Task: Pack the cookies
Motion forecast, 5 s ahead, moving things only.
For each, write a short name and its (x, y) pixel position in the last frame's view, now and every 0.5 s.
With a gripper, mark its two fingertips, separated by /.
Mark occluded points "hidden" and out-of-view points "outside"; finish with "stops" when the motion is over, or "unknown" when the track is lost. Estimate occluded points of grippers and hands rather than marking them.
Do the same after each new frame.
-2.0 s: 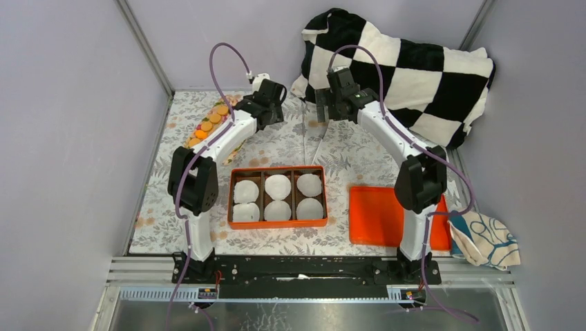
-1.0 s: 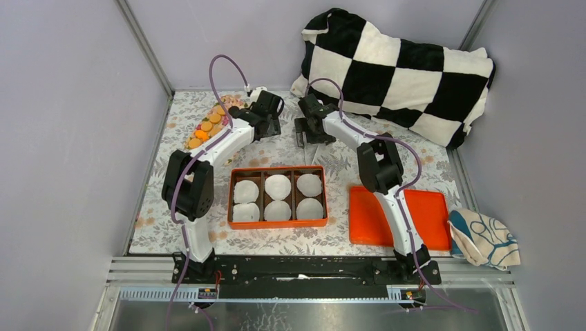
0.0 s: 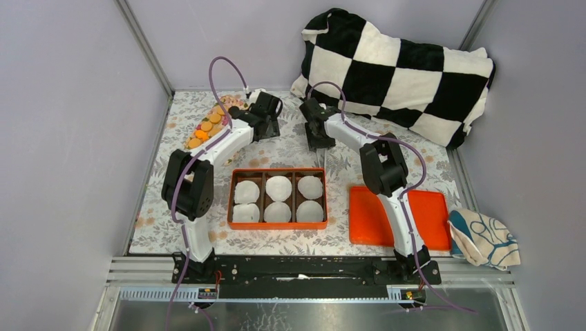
metal tongs: (320, 143) (331, 135) (335, 136) (339, 137) (338, 141) (338, 143) (339, 145) (330, 146) (319, 149) stops
floral tray: (220, 131) (220, 131) (223, 130) (228, 129) (233, 130) (265, 134) (282, 144) stops
dark round cookie: hidden hidden (227, 136) (230, 136) (233, 138) (261, 146) hidden (277, 155) stops
dark round cookie: (235, 111) (235, 111) hidden hidden hidden hidden hidden (305, 136) (305, 136) hidden hidden
golden round cookie: (215, 118) (215, 118) hidden hidden hidden hidden (283, 129) stops
golden round cookie: (207, 126) (207, 126) hidden hidden hidden hidden (270, 133) hidden hidden hidden hidden
robot's left gripper: (252, 135)/(269, 132) (250, 134)/(267, 131) (240, 118)/(257, 113) (233, 129)/(246, 125) (238, 136)/(251, 132) (265, 143)/(279, 141) (284, 160)/(299, 160) (275, 115)/(292, 112) (262, 134)/(279, 130) (261, 136)/(278, 133) (258, 139)/(274, 135)
robot's right gripper: (317, 150)/(327, 148) (328, 138)/(338, 135) (334, 133)/(343, 131) (332, 135)/(340, 133) (331, 139)/(339, 137) (333, 142)/(340, 140) (335, 145)/(342, 143) (323, 153)/(330, 151) (314, 160)/(326, 156) (312, 158)/(322, 155) (312, 156)/(322, 153)

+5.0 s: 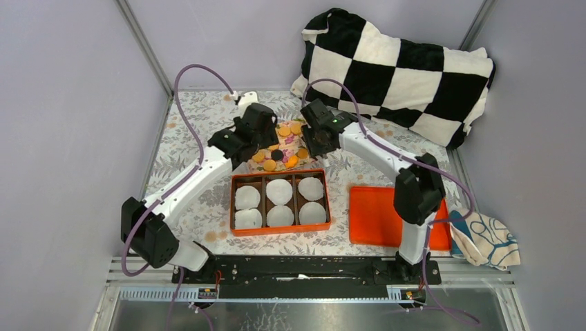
metal tongs: (315, 148) (296, 177) (282, 192) (275, 198) (268, 200) (277, 177) (289, 161) (290, 167) (291, 162) (292, 161) (294, 195)
dark round cookie: (277, 155) (269, 167) (259, 180) (253, 188) (249, 195) stops
robot's left gripper: (256, 139)/(272, 135) (237, 128)/(249, 121) (231, 128)/(243, 120) (231, 128)/(242, 121) (234, 128)/(245, 120) (235, 128)/(247, 120) stops
robot's right gripper: (312, 155)/(321, 152) (295, 172)/(304, 167) (277, 206)/(285, 198) (272, 207)/(279, 199) (268, 206)/(277, 196) (276, 178)/(287, 169) (287, 166)/(298, 158) (288, 175)/(298, 168) (286, 172)/(295, 167) (289, 157)/(298, 152) (294, 203)/(302, 196)

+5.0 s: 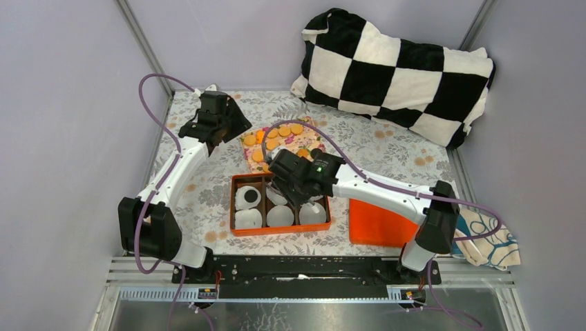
metal tongs: (294, 195) (294, 195) (289, 184) (286, 160) (286, 162) (292, 159) (312, 170) (328, 194) (329, 201) (308, 174) (301, 156)
golden round cookie: (272, 144) (272, 144) hidden hidden hidden (273, 136) (289, 145) (307, 170) (313, 192) stops
robot's right gripper: (292, 200)/(300, 193) (293, 204)/(303, 195) (287, 188)/(298, 179) (287, 165)/(297, 158) (285, 169)/(296, 162) (290, 165)/(292, 164) (310, 161)/(317, 157) (331, 209)/(339, 205) (328, 209)/(340, 203) (307, 179)/(319, 173) (299, 163)/(310, 158)

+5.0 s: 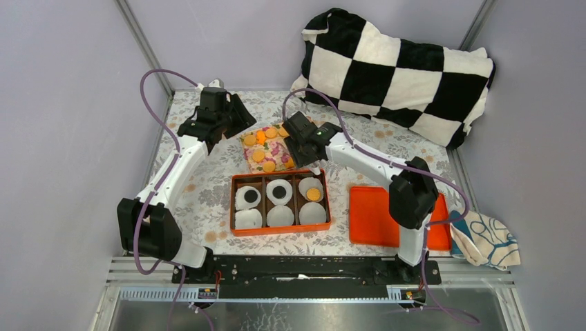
metal tongs: (301, 155) (301, 147) (300, 144) (275, 181) (276, 218) (273, 216) (271, 201) (274, 175) (273, 165) (277, 163) (290, 176)
golden round cookie: (285, 131) (285, 131) (285, 131) (248, 164) (252, 211) (250, 219) stops
golden round cookie: (258, 156) (258, 156) (258, 156) (258, 156) (258, 156) (258, 156) (258, 156) (258, 156) (258, 156) (260, 152) (270, 165)
robot's left gripper: (242, 127)/(255, 120) (241, 127)/(253, 119) (240, 127)/(253, 120) (225, 120)/(237, 111) (222, 122)/(233, 112) (224, 124)/(235, 115) stops
robot's right gripper: (299, 164)/(310, 158) (294, 150)/(305, 146) (297, 149)/(303, 147) (284, 175)/(291, 169) (281, 223)/(286, 216) (277, 228)/(284, 218) (270, 205)/(279, 195) (278, 172)/(288, 164) (270, 172)/(281, 164) (277, 170)/(283, 165) (290, 157)/(297, 152)

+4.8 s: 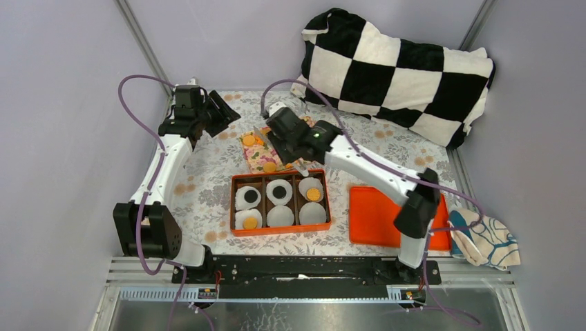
metal tongs: (281, 152) (300, 204) (302, 216) (293, 203) (291, 162) (286, 152) (288, 145) (299, 142) (310, 138) (329, 194) (335, 222)
golden round cookie: (260, 139) (282, 195) (285, 209) (286, 218) stops
golden round cookie: (271, 133) (271, 133) (271, 133) (271, 133) (271, 132) (267, 130) (270, 126) (281, 122) (291, 117) (309, 171) (316, 205)
robot's left gripper: (228, 124)/(239, 115) (230, 124)/(241, 115) (234, 124)/(245, 115) (235, 124)/(246, 115) (235, 124)/(247, 115) (235, 125)/(247, 116) (236, 125)/(247, 116) (236, 125)/(247, 116) (240, 128)/(252, 120) (249, 130)/(261, 122) (252, 130)/(264, 122)
robot's right gripper: (283, 156)/(290, 151) (301, 213)/(308, 206) (307, 224)/(314, 217) (298, 216)/(305, 208) (290, 165)/(299, 160) (283, 156)/(292, 151) (280, 148)/(289, 143) (283, 148)/(288, 146) (310, 148)/(318, 144) (333, 217)/(341, 213) (338, 229)/(346, 225)

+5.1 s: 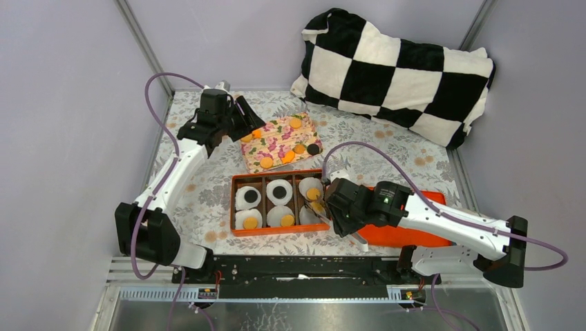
metal tongs: (335, 223) (332, 210) (334, 184) (346, 146) (343, 149) stops
orange box with paper cups: (280, 202) (280, 202) (280, 202) (280, 202) (280, 202) (280, 202) (279, 196) (281, 186) stops
flat orange lid: (399, 218) (399, 218) (399, 218) (399, 218) (399, 218) (399, 218) (399, 218) (399, 218) (396, 210) (380, 194) (360, 181)
dark round cookie: (251, 196) (251, 196) (251, 196) (251, 196) (251, 196) (251, 196) (250, 190) (250, 182) stops
dark round cookie: (279, 192) (279, 192) (279, 192) (279, 192) (279, 192) (279, 192) (279, 186) (278, 176) stops
golden round cookie: (313, 194) (313, 194) (313, 194) (313, 194) (313, 194) (313, 194) (313, 189) (311, 175) stops
golden round cookie: (250, 222) (250, 222) (250, 222) (250, 222) (250, 222) (250, 222) (250, 216) (253, 208) stops
golden round cookie: (287, 220) (287, 220) (287, 220) (287, 220) (287, 220) (287, 220) (286, 215) (288, 202) stops
golden round cookie: (316, 207) (314, 213) (312, 218) (312, 218) (312, 218) (312, 218) (311, 212) (312, 197) stops
robot's left gripper: (252, 130)/(264, 122) (252, 131)/(265, 122) (252, 129)/(265, 121) (256, 128)/(266, 123) (278, 139)/(278, 139) (280, 178)/(280, 178) (282, 178)/(282, 178) (282, 163)/(282, 163) (284, 160)/(284, 160) (300, 153)/(306, 152) (318, 159)/(327, 156)
robot's right gripper: (337, 230)/(345, 225) (333, 228)/(341, 224) (333, 189)/(340, 186) (342, 154)/(348, 152) (340, 158)/(349, 157) (336, 150)/(352, 149) (348, 189)/(363, 188) (345, 209)/(359, 209) (349, 212)/(349, 212) (342, 194)/(342, 194) (330, 190)/(330, 190)

